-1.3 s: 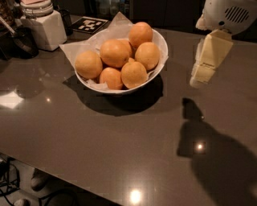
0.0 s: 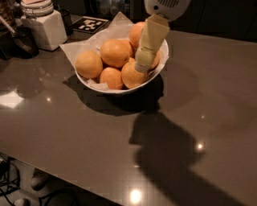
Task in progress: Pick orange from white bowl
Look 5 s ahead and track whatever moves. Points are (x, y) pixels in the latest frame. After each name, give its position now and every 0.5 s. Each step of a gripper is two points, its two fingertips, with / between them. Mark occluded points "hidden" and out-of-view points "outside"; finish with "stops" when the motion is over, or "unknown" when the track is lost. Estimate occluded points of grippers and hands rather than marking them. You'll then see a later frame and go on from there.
robot gripper: (141, 69)/(149, 19) (124, 61)/(132, 17) (113, 57)/(121, 17) (110, 55)/(118, 19) (109, 54)/(118, 22) (109, 54)/(118, 26) (109, 56)/(118, 31) (108, 59)/(117, 36) (108, 60)/(117, 37) (107, 62)/(117, 36) (106, 66)/(117, 33)

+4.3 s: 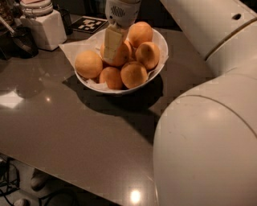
robot gripper: (108, 60)/(117, 36) (106, 65)/(117, 34) (108, 68)/(118, 34) (112, 72)/(121, 35) (115, 70)/(123, 32) (113, 66)/(121, 29) (110, 62)/(119, 26) (109, 59)/(117, 27) (109, 60)/(117, 31) (109, 61)/(116, 35) (109, 63)/(116, 39)

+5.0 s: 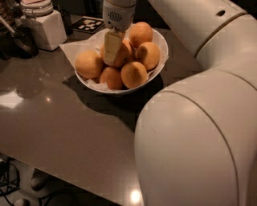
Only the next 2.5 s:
orange: (115, 53) (115, 53) (115, 49) (117, 45) (122, 45) (131, 47)
robot gripper: (109, 63)/(116, 39) (109, 63)/(116, 41) (109, 59)/(116, 37) (111, 55)/(119, 33) (118, 55)/(124, 32) (127, 57)/(132, 33)

